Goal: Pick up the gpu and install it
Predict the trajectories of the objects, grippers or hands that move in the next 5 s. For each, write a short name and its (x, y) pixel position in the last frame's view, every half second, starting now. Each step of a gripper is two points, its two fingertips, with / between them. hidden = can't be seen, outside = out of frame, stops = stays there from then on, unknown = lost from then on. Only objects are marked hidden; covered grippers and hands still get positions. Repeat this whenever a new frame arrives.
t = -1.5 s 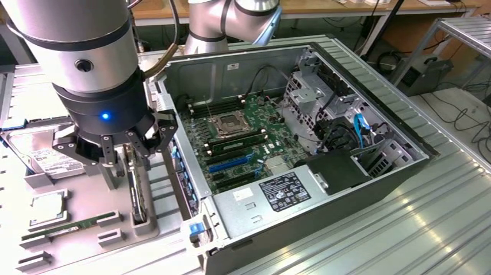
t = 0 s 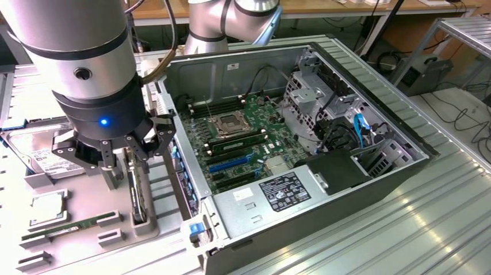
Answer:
gripper: (145, 167)/(122, 173) (144, 169)/(121, 174) (143, 170)/(119, 175) (142, 171)/(118, 177) (141, 173)/(118, 178) (140, 174)/(117, 179) (140, 175)/(117, 180) (139, 176)/(116, 182) (138, 178)/(115, 183) stops

